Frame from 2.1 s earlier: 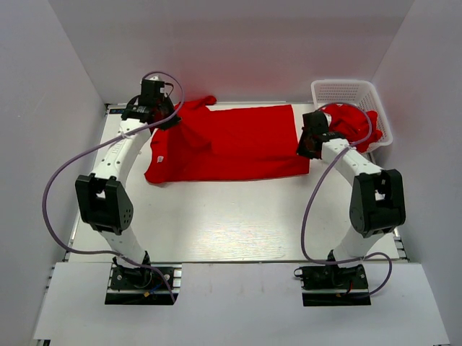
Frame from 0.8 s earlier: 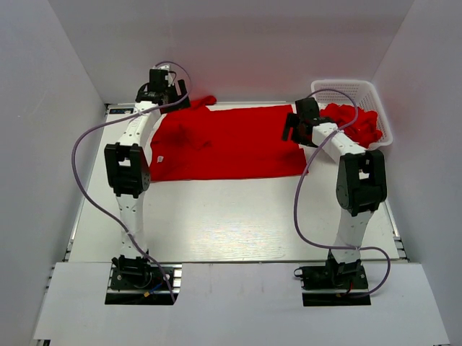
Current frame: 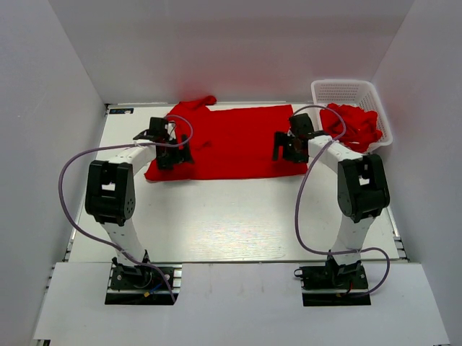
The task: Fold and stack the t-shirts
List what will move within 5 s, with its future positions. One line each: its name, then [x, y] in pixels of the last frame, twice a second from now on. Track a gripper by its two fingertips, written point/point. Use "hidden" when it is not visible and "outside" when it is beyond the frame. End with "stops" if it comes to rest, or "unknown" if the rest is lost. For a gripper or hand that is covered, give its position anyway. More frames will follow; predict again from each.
red t-shirt with white neck tag: [226, 144] [226, 144] [227, 166] [227, 182] stops
robot's left gripper: [174, 168]/[193, 162] [162, 163]/[181, 158] [155, 190]/[175, 182] [149, 203]/[170, 192] [180, 185]/[199, 178] [191, 190]/[210, 184] [189, 195]/[209, 188] [190, 191]/[209, 183] [184, 185]/[205, 182] [180, 185]/[201, 188] [183, 183]/[198, 186]
robot's right gripper: [274, 159]/[293, 161] [274, 164]/[293, 166] [279, 176]/[298, 179] [279, 193]/[299, 195] [275, 180]/[295, 181] [276, 182]/[296, 184] [276, 182]/[296, 184] [276, 183]/[296, 185] [276, 185]/[296, 186] stops

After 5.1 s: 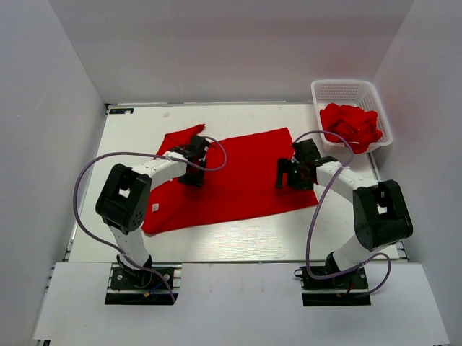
robot's left gripper: [187, 184]/[196, 185] [194, 176]/[194, 176] [197, 174]/[197, 174] [195, 158]/[212, 165] [189, 129]/[209, 134] [169, 135]/[188, 140] [170, 136]/[188, 142] [174, 134]/[179, 135] [181, 138]/[181, 138] [182, 135]/[182, 135] [181, 139]/[181, 139]
robot's right gripper: [276, 187]/[296, 189] [276, 187]/[296, 189] [277, 187]/[296, 189] [277, 186]/[297, 187] [274, 159]/[294, 160] [274, 160]/[294, 161] [274, 160]/[294, 161] [273, 158]/[293, 160] [274, 148]/[294, 151] [275, 130]/[294, 133] [276, 124]/[294, 128]

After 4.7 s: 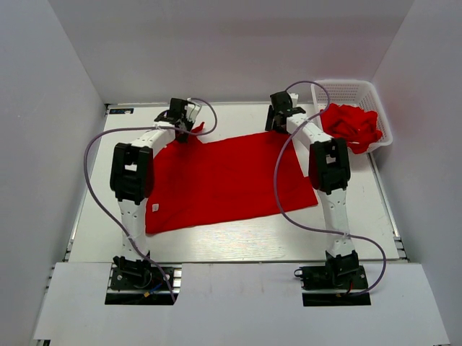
red t-shirt with white neck tag: [227, 182] [227, 182] [227, 182] [227, 182] [228, 183] [229, 185] [230, 188] [231, 190] [230, 192] stops
robot's left gripper: [181, 138]/[181, 138] [181, 139]/[181, 139] [178, 142]/[178, 142] [179, 147]/[179, 147] [177, 149]/[177, 149] [172, 164]/[172, 164] [170, 181]/[170, 181] [166, 189]/[166, 189] [164, 205]/[164, 205] [162, 209]/[168, 209] [153, 200]/[177, 197]
robot's right gripper: [274, 130]/[293, 133] [277, 123]/[294, 128] [282, 129]/[288, 130] [285, 130]/[285, 130] [286, 137]/[286, 137] [286, 135]/[286, 135] [289, 137]/[289, 137] [292, 136]/[292, 136] [295, 145]/[295, 145] [298, 155]/[298, 155] [305, 166]/[318, 168]

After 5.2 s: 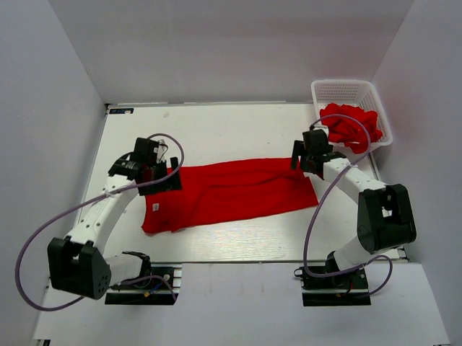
red t-shirt with white neck tag: [228, 194] [228, 194] [229, 196] [225, 196] [222, 194] [222, 194] [229, 176] [230, 172] [227, 174] stops
robot's left gripper: [158, 192]/[181, 188] [170, 193]/[191, 189] [166, 196]/[187, 190] [164, 195]/[184, 188] [165, 176]/[185, 170] [168, 183]/[187, 175] [175, 162]/[193, 154] [221, 118]/[231, 111] [239, 118]/[250, 112] [228, 112]/[241, 107] [181, 129]/[203, 126]
robot's right gripper: [296, 165]/[317, 167] [260, 164]/[278, 161] [272, 177]/[292, 178] [313, 179]/[333, 183] [294, 154]/[316, 157] [269, 171]/[286, 170] [270, 185]/[288, 185] [238, 225]/[249, 213] [214, 245]/[223, 229] [211, 223]/[225, 206] [235, 225]/[253, 209]

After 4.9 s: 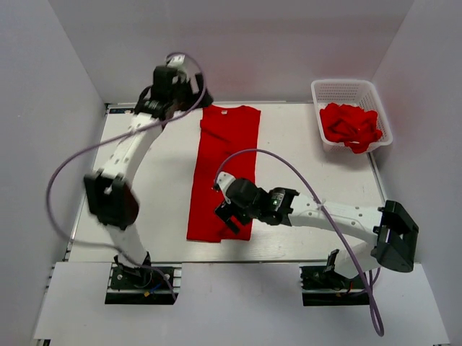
red t-shirt with white neck tag: [224, 174] [224, 174] [224, 174] [224, 174] [225, 174] [226, 176] [228, 169] [229, 159] [230, 153] stops
robot's left gripper: [192, 104]/[213, 101] [170, 204]/[191, 199] [177, 226]/[197, 221] [184, 233]/[201, 229] [194, 237]/[194, 237] [192, 237]/[192, 237] [201, 213]/[201, 213] [204, 173]/[204, 173] [203, 158]/[203, 158] [203, 151]/[203, 151] [193, 141]/[214, 136]
robot's right gripper: [228, 223]/[243, 205] [243, 230]/[257, 225] [240, 233]/[254, 229] [238, 232]/[251, 230] [243, 233]/[249, 231] [252, 237]/[252, 237] [248, 220]/[248, 220] [255, 182]/[255, 182] [254, 160]/[254, 160] [251, 150]/[251, 150] [244, 142]/[263, 138]

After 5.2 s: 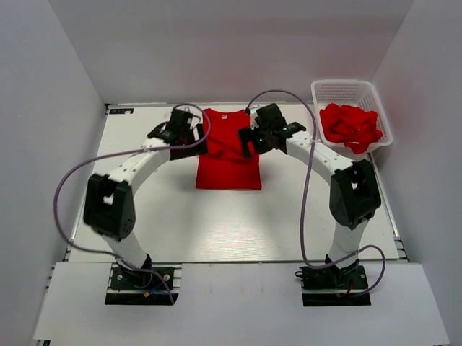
red t-shirt with white neck tag: [230, 150] [230, 150] [230, 150] [230, 149] [231, 149] [231, 149] [231, 149] [231, 149] [231, 152] [230, 160] [231, 161]
robot's left gripper: [183, 156]/[205, 152] [171, 185]/[193, 180] [170, 189]/[192, 183] [170, 189]/[192, 183] [173, 187]/[195, 182] [186, 184]/[207, 181] [186, 185]/[207, 182] [189, 182]/[207, 180] [208, 182]/[208, 182] [207, 189]/[207, 189] [209, 175]/[209, 175]
robot's right gripper: [242, 155]/[260, 147] [219, 183]/[232, 172] [220, 166]/[236, 156] [234, 138]/[252, 132] [240, 129]/[258, 123] [253, 166]/[273, 164] [253, 179]/[273, 178] [254, 183]/[273, 182] [258, 186]/[258, 186] [264, 189]/[264, 189] [261, 171]/[261, 171]

